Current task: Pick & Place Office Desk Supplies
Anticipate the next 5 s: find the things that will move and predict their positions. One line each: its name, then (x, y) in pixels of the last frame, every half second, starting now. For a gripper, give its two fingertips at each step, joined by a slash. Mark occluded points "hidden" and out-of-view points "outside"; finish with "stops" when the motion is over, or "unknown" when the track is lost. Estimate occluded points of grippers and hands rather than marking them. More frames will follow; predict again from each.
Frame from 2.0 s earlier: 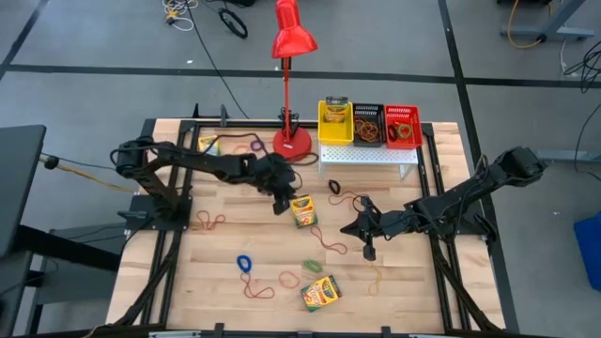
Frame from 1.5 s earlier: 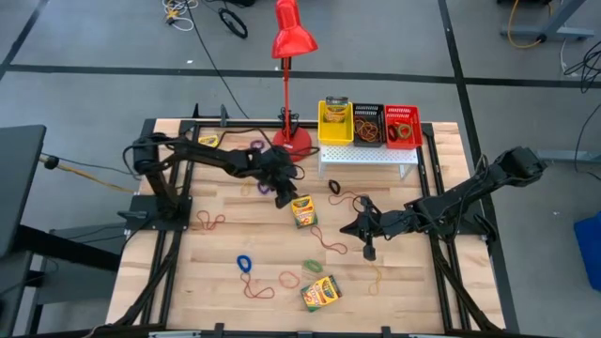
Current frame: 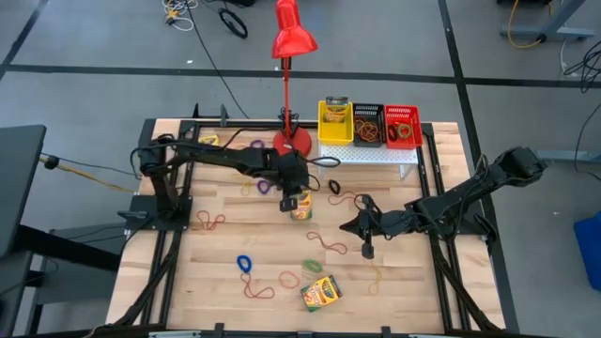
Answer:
robot's left gripper: (300, 192)/(300, 192) (308, 200)/(308, 200) (306, 196)/(306, 196) (307, 198)/(307, 198) (306, 198)/(307, 201) (298, 210)/(300, 219) (283, 210)/(285, 216) (284, 198)/(286, 201) (286, 198)/(288, 202) (271, 197)/(271, 197) (271, 195)/(271, 197)
robot's right gripper: (340, 228)/(340, 227) (337, 217)/(339, 211) (326, 213)/(330, 203) (312, 208)/(316, 194) (304, 209)/(305, 203) (307, 208)/(307, 202) (304, 206)/(305, 199) (301, 209)/(303, 200) (302, 212)/(305, 199) (312, 210)/(318, 194) (323, 202)/(327, 190)

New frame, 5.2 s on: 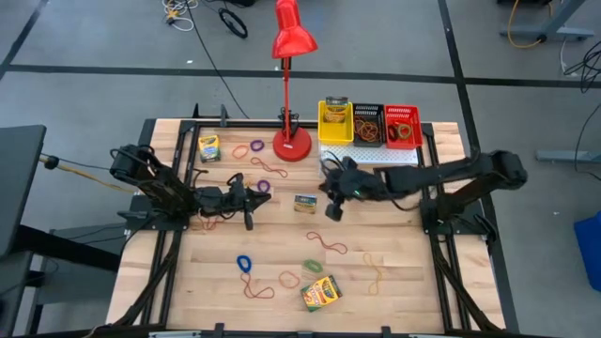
yellow and green crayon box: (305, 204) (305, 204) (305, 204) (312, 190) (329, 139) (338, 116) stops
robot's right gripper: (319, 189)/(320, 186) (304, 202)/(307, 187) (305, 207)/(308, 194) (314, 196)/(314, 190) (336, 127)/(337, 120) (345, 118)/(346, 111) (346, 118)/(346, 111) (342, 118)/(342, 112) (341, 119)/(341, 112) stops

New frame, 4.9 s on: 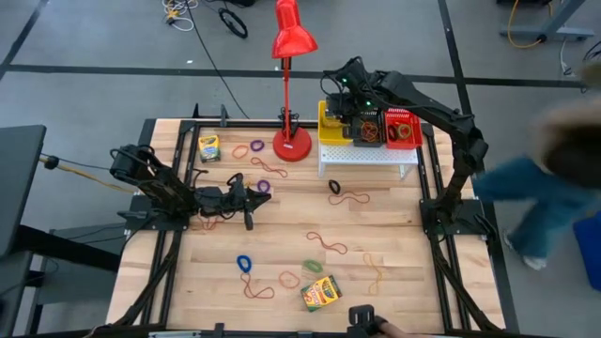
robot's left gripper: (271, 195)/(272, 197) (271, 195)/(272, 197) (271, 195)/(272, 197) (271, 195)/(272, 197) (271, 195)/(272, 197) (271, 195)/(272, 197) (274, 193)/(274, 195) (280, 201)/(281, 203) (271, 196)/(272, 197) (253, 189)/(254, 191) (240, 183)/(244, 188)
robot's right gripper: (337, 118)/(337, 112) (337, 119)/(337, 111) (339, 118)/(339, 110) (338, 116)/(339, 103) (341, 118)/(342, 112) (329, 157)/(330, 156) (333, 196)/(333, 196) (334, 203)/(334, 201) (335, 211)/(335, 211) (339, 215)/(339, 214) (339, 216)/(339, 216)

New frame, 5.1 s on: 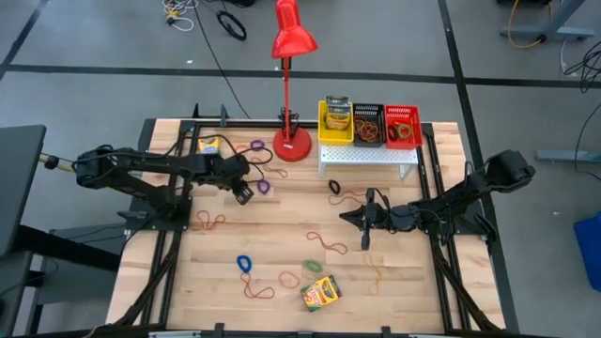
yellow rubber band: hidden hidden hidden hidden (304, 216) (311, 224) (311, 225) (311, 227) (311, 226) (314, 226) (326, 209)
robot's left gripper: (241, 181)/(246, 187) (243, 180)/(249, 187) (245, 184)/(246, 185) (267, 188)/(267, 188) (303, 212)/(303, 212) (306, 222)/(306, 222) (306, 223)/(306, 224) (308, 225)/(308, 225) (306, 218)/(306, 224) (290, 207)/(292, 216) (280, 197)/(282, 203)
robot's right gripper: (339, 216)/(339, 216) (339, 216)/(339, 215) (339, 217)/(339, 216) (339, 219)/(339, 218) (327, 225)/(328, 217) (314, 227)/(315, 216) (311, 223)/(311, 216) (310, 227)/(310, 224) (310, 224)/(310, 224) (312, 224)/(312, 224) (323, 209)/(323, 209)

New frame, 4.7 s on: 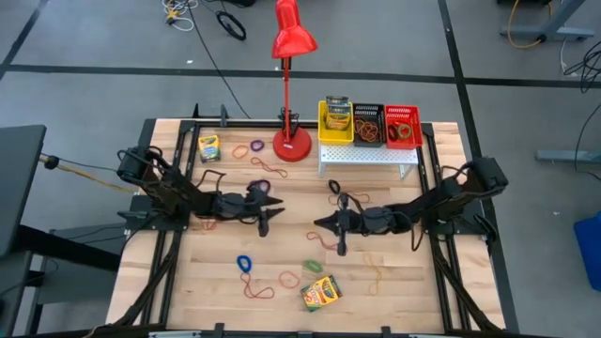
yellow rubber band: (316, 225) (333, 198) (345, 168) (357, 139) (364, 121) stops
robot's right gripper: (314, 222)/(314, 222) (335, 194)/(335, 194) (360, 133)/(360, 133) (371, 110)/(371, 110) (365, 114)/(369, 112) (359, 117)/(368, 110) (343, 165)/(343, 164) (323, 216)/(323, 215) (312, 244)/(312, 244) (314, 271)/(314, 264) (316, 260)/(316, 254)

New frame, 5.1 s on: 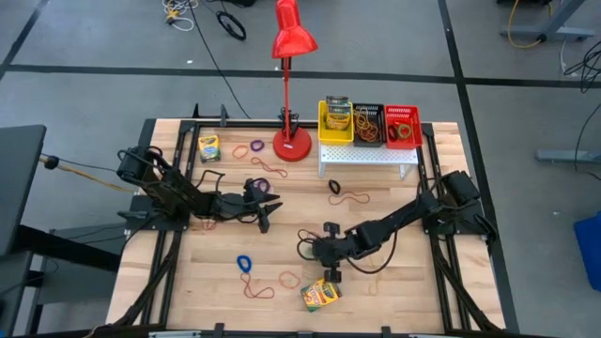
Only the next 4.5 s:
green hair tie: (313, 253) hidden hidden (337, 215) (374, 148) (396, 117) hidden hidden (406, 125) (406, 125)
robot's right gripper: (317, 258)/(318, 251) (320, 253)/(321, 242) (318, 243)/(318, 241) (337, 213)/(337, 212) (375, 149)/(375, 148) (401, 120)/(402, 120) (404, 121)/(408, 119) (396, 123)/(402, 120) (360, 147)/(361, 147) (342, 192)/(342, 192)

